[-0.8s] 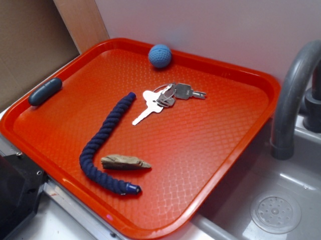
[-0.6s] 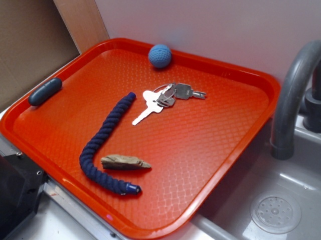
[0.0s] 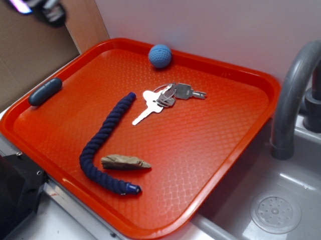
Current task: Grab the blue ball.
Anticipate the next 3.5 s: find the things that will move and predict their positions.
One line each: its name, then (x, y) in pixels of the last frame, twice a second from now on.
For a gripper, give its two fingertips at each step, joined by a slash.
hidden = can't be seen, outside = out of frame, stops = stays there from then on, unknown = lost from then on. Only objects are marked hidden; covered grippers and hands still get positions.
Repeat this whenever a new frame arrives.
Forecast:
blue ball: (160, 56) (160, 56) (160, 56) (160, 56) (161, 57) (161, 58) (148, 53) (90, 20)
robot's right gripper: (34, 5)/(60, 13) (86, 15)/(111, 26) (113, 43)/(135, 54) (125, 49)/(146, 58) (142, 53)/(163, 60) (151, 59)/(168, 65) (139, 51)/(154, 56) (71, 13)/(90, 17)

